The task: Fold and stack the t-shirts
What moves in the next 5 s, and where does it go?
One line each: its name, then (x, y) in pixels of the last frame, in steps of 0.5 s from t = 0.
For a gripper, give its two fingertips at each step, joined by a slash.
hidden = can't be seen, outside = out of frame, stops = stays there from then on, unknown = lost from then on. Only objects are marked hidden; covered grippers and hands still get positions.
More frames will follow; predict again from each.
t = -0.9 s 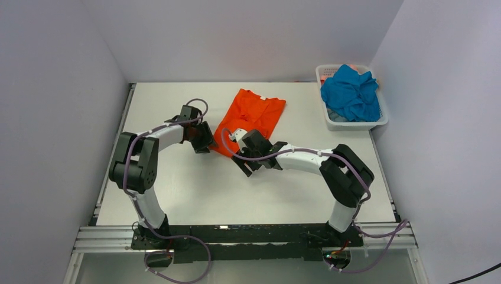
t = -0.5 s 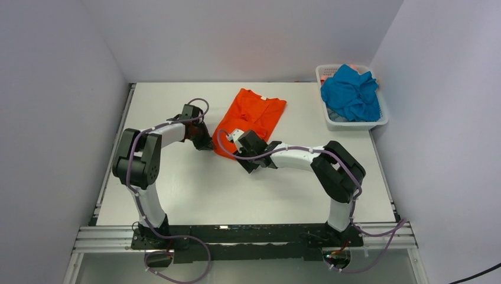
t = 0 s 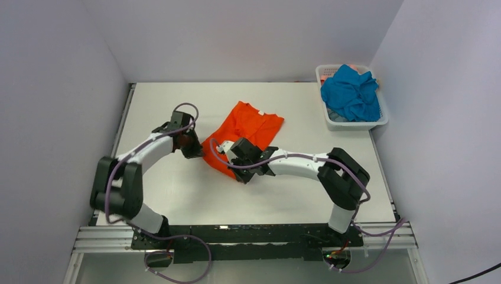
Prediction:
orange t-shirt: (243, 140) (240, 147) (237, 154) (236, 159) (238, 159) (239, 159) (237, 162) stops
robot's left gripper: (203, 154)/(203, 154) (189, 149)/(189, 149) (210, 135)/(210, 135) (229, 128)/(229, 128) (226, 131)/(243, 125) (226, 136)/(243, 131) (222, 156)/(238, 148) (216, 154)/(233, 147) (224, 149)/(237, 140) (217, 135)/(232, 130) (205, 161)/(222, 158)
robot's right gripper: (237, 179)/(237, 179) (218, 188)/(218, 187) (242, 170)/(242, 170) (260, 157)/(261, 157) (265, 159)/(279, 160) (244, 156)/(258, 155) (248, 155)/(261, 159) (239, 151)/(251, 147) (235, 181)/(247, 179) (244, 156)/(261, 151) (273, 146)/(295, 145)

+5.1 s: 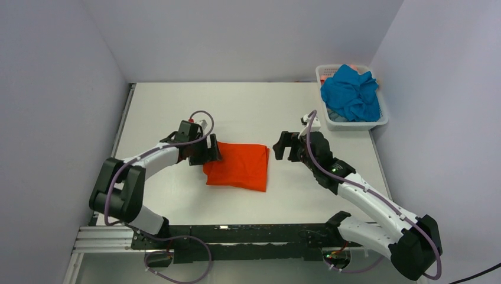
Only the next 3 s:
orange t-shirt: (237, 166) (243, 165) (207, 131) (166, 112) (161, 111) (158, 110) (155, 110)
robot's left gripper: (206, 162)/(222, 159) (221, 161)/(221, 161) (188, 118)/(188, 118) (144, 107)/(144, 107) (128, 103)/(148, 99) (145, 101)/(167, 92) (172, 148)/(193, 143)
robot's right gripper: (274, 146)/(296, 145) (288, 142)/(309, 143) (290, 142)/(312, 144) (292, 144)/(314, 145) (294, 145)/(316, 147) (303, 142)/(325, 149) (306, 146)/(327, 153)

